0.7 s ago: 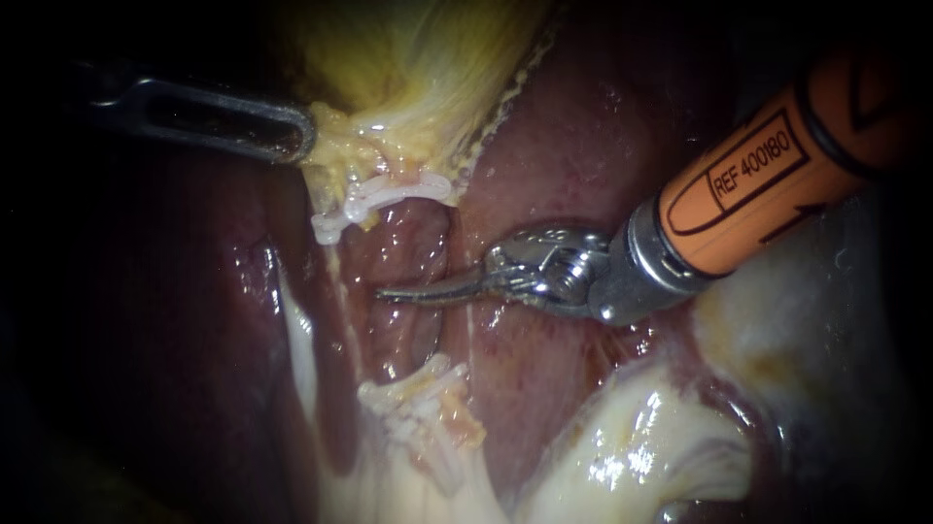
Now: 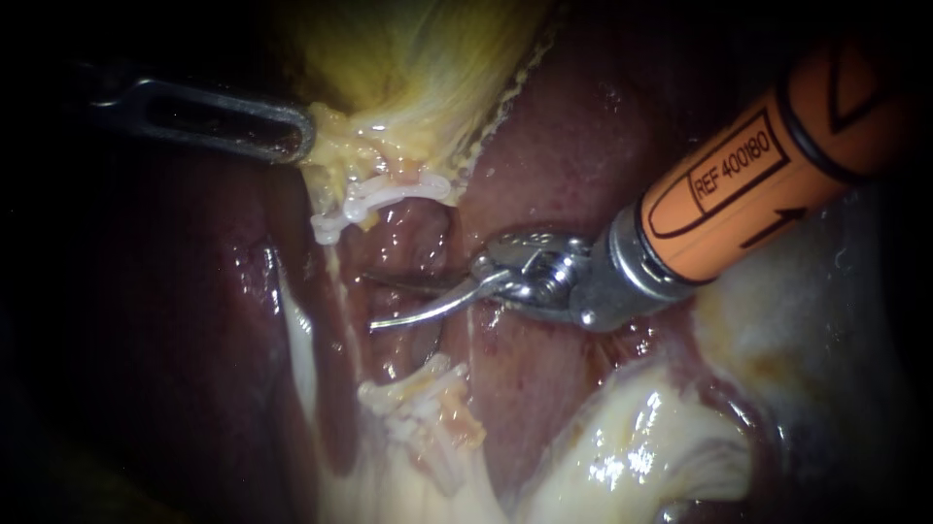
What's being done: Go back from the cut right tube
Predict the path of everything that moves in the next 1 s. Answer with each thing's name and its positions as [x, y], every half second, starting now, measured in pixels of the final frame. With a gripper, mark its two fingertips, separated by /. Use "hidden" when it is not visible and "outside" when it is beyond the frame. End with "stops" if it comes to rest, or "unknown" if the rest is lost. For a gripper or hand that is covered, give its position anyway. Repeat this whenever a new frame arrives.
right gripper (curved scissors): [360, 277]/[370, 327] [480, 280]/[489, 355] [570, 258]/[571, 346]

